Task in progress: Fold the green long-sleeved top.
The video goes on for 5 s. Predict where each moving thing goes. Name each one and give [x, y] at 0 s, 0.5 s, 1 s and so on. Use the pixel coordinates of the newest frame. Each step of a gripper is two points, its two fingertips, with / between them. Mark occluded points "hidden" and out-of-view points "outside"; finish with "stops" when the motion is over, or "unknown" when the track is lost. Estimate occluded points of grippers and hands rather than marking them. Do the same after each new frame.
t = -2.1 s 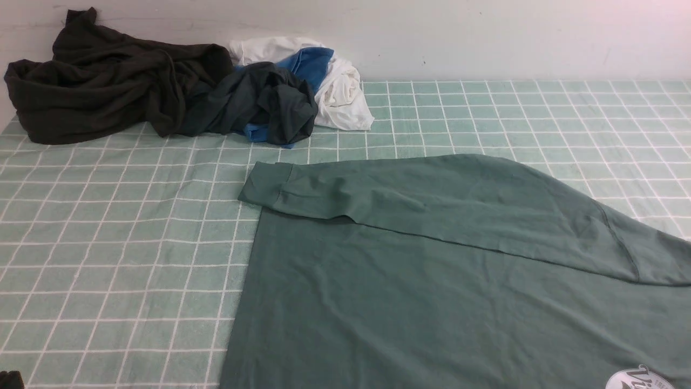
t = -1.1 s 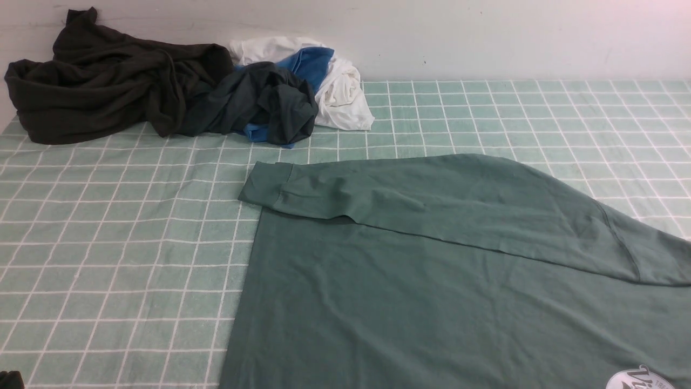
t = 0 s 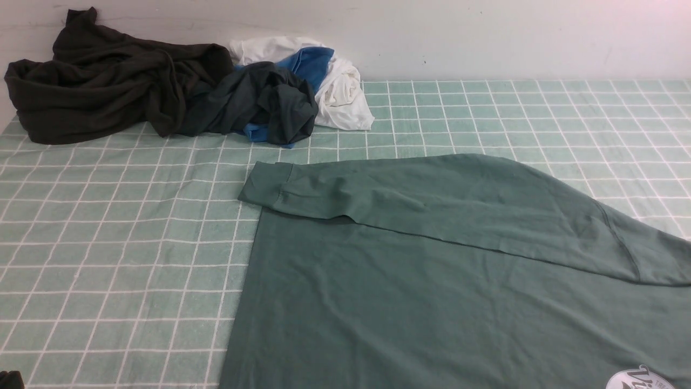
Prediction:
robot's left gripper: [10, 388]/[10, 388] [36, 388]/[36, 388] [80, 379]/[80, 379] [43, 339]/[43, 339] outside [156, 387]/outside outside [274, 380]/[276, 383] [279, 236]/[281, 239] [273, 227]/[283, 239] [225, 177]/[258, 189]
robot's right gripper: outside outside outside outside outside [641, 379]/[641, 379] outside outside outside outside outside

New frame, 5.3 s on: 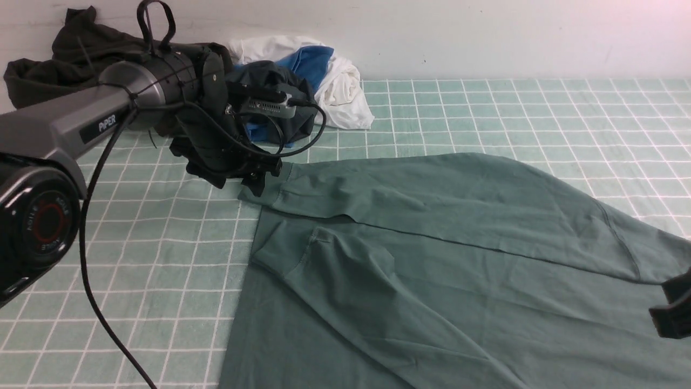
green long-sleeved top: [453, 286] [453, 284] [453, 281] [453, 281] [453, 289] [453, 290] [453, 290] [453, 290] [453, 290] [428, 296] [428, 296]
robot's left gripper: [227, 183]/[258, 190] [255, 189]/[257, 189] [318, 136]/[320, 137] [256, 230]/[259, 230] [234, 329]/[239, 329] [197, 365]/outside outside outside outside outside outside
robot's right gripper: [679, 293]/[679, 293] [668, 301]/[668, 301] [677, 308]/[677, 308] outside outside outside outside outside [687, 388]/[687, 388] outside/[662, 388] outside

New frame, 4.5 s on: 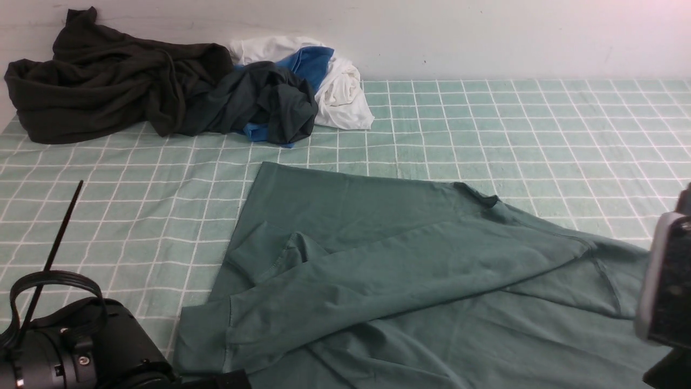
green long-sleeved top: [428, 296] [428, 296] [428, 296] [428, 296] [422, 255] [425, 244] [429, 243] [434, 242] [434, 242] [447, 245] [452, 234]
robot's left gripper: outside outside outside outside [189, 190]/[191, 192] [242, 127]/[244, 129] [222, 97]/[251, 113] [248, 207]/[259, 212] [247, 240]/[247, 240] [245, 237]/[245, 237] [201, 128]/[201, 128]
robot's right gripper: outside/[662, 388] outside outside outside [623, 258]/[623, 256] [575, 176]/[577, 173] [584, 140]/[617, 125] outside outside outside outside

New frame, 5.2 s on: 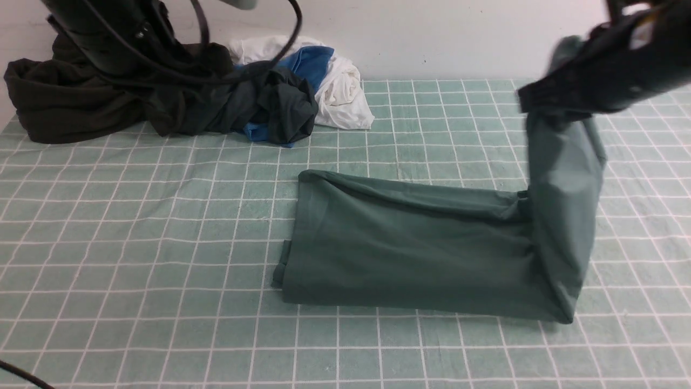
green long-sleeved top: [453, 229] [413, 246] stops
robot's left gripper: [153, 96]/[153, 96] [49, 157]/[49, 157] [51, 272]/[51, 272] outside outside stops
robot's right gripper: [532, 109]/[539, 107] [331, 184]/[354, 174] [356, 243]/[393, 225] [402, 160]/[434, 143] [600, 159]/[601, 158] outside [677, 170]/[677, 170] outside outside stops

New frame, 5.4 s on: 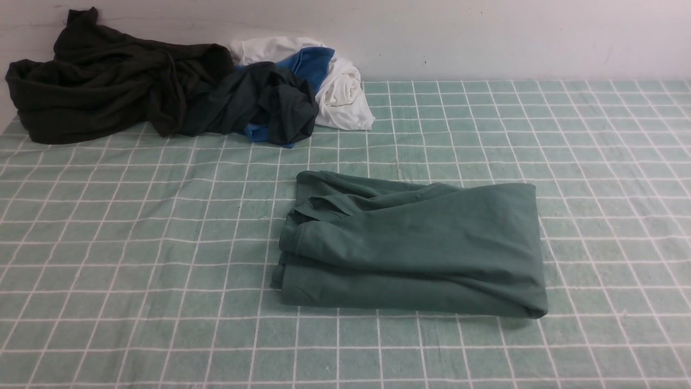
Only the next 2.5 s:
robot's left gripper: outside [2, 388]/[2, 388] stops

